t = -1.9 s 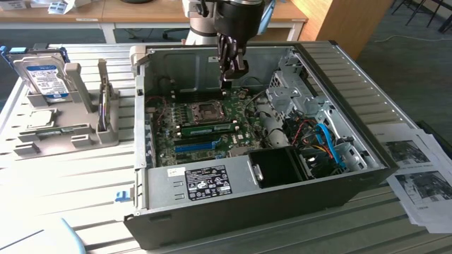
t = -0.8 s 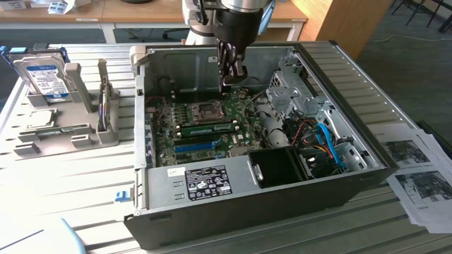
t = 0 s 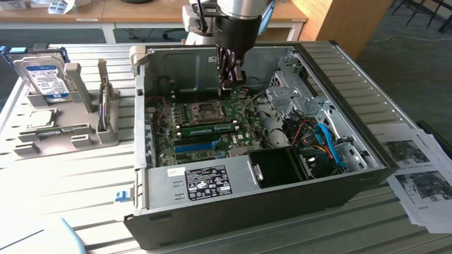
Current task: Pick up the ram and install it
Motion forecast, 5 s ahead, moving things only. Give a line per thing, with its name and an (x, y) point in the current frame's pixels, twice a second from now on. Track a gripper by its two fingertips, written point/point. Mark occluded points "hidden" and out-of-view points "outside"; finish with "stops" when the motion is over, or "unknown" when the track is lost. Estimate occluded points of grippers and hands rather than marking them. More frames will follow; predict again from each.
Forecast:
black robot gripper: (220, 96)/(223, 96) (219, 98)/(223, 98) (219, 100)/(222, 100) (219, 102)/(222, 102) (219, 104)/(221, 104) (218, 107)/(221, 107) (218, 108)/(221, 108) (218, 110)/(221, 110) (218, 111)/(221, 112) (218, 113)/(221, 114) (218, 115)/(221, 116)

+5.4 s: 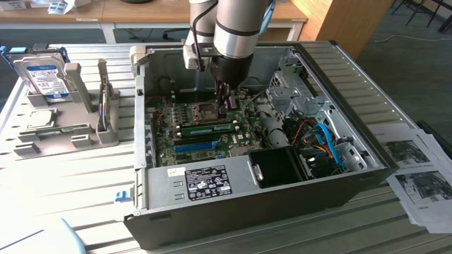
black robot gripper: (218, 116)/(221, 117) (218, 118)/(221, 119) (218, 120)/(221, 120) (218, 120)/(221, 121) (219, 121)/(222, 121) (222, 121)/(224, 121) (225, 121)/(228, 121) (229, 121)/(232, 121) stops

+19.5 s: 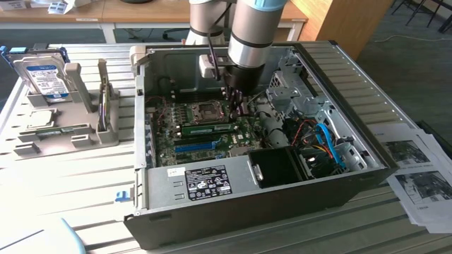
black robot gripper: (230, 122)/(232, 123) (226, 123)/(229, 123) (223, 123)/(226, 123) (220, 123)/(222, 123) (217, 123)/(220, 124) (214, 123)/(217, 124) (210, 123)/(213, 124) (207, 124)/(210, 124) (205, 124)/(207, 125) (202, 124)/(205, 125) (200, 125)/(202, 125)

